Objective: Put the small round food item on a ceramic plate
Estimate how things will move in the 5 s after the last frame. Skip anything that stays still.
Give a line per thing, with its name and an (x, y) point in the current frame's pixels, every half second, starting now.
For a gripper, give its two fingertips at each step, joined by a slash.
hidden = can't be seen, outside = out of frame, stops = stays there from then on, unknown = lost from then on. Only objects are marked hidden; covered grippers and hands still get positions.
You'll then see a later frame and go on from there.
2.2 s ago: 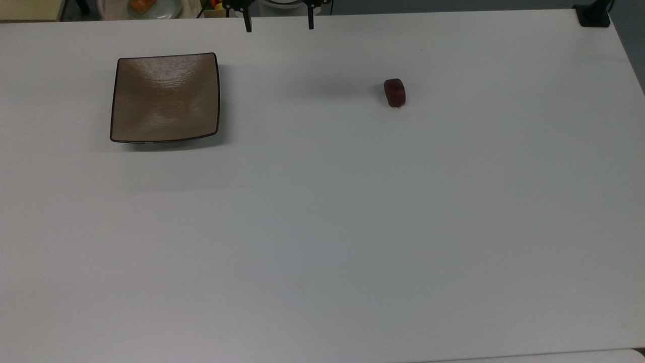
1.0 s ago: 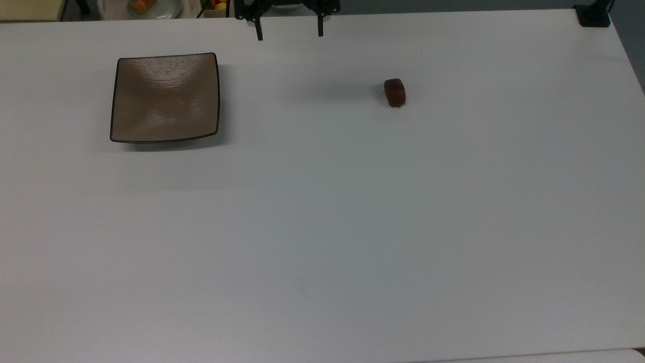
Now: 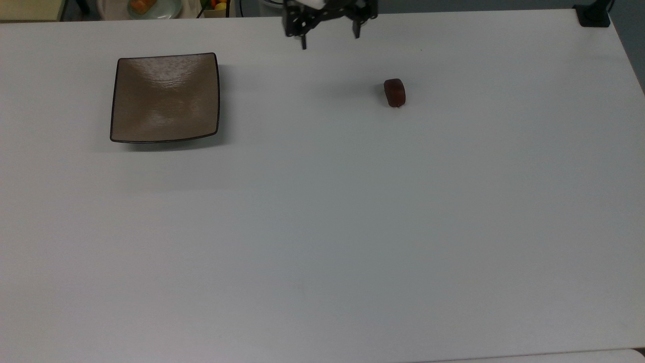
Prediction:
small reddish-brown food item: (395, 93) (395, 93) (395, 93) (395, 93) (395, 93) (395, 93) (394, 94) (387, 84) (345, 55) (283, 34) (221, 34)
black two-finger gripper: (304, 48)/(357, 38) (352, 38)/(399, 27) (364, 65)/(409, 57) (373, 85)/(415, 77) (374, 90)/(413, 82) (378, 97)/(408, 89) (385, 99)/(402, 93) (381, 87)/(393, 83) (338, 55)/(351, 53) (275, 31)/(289, 30) (213, 30)/(228, 29)

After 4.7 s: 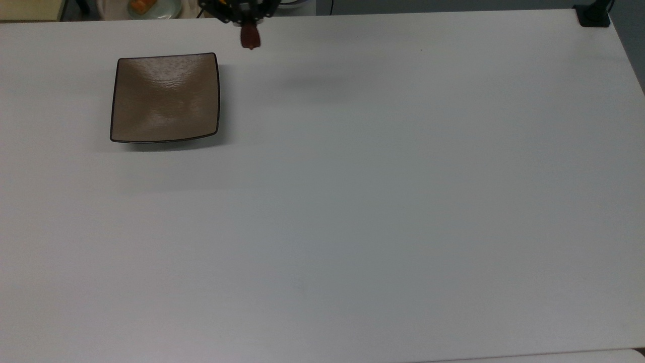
small reddish-brown food item: (250, 33) (193, 35) (165, 55) (168, 85) (173, 100) (178, 103) stops
black two-finger gripper: (242, 29)/(256, 28) (185, 31)/(201, 30) (157, 51)/(173, 50) (160, 83)/(175, 82) (163, 100)/(180, 98) (164, 106)/(186, 103) (153, 107)/(194, 102) (145, 91)/(195, 85) (123, 50)/(183, 44) (119, 14)/(190, 11) (230, 19)/(292, 14)

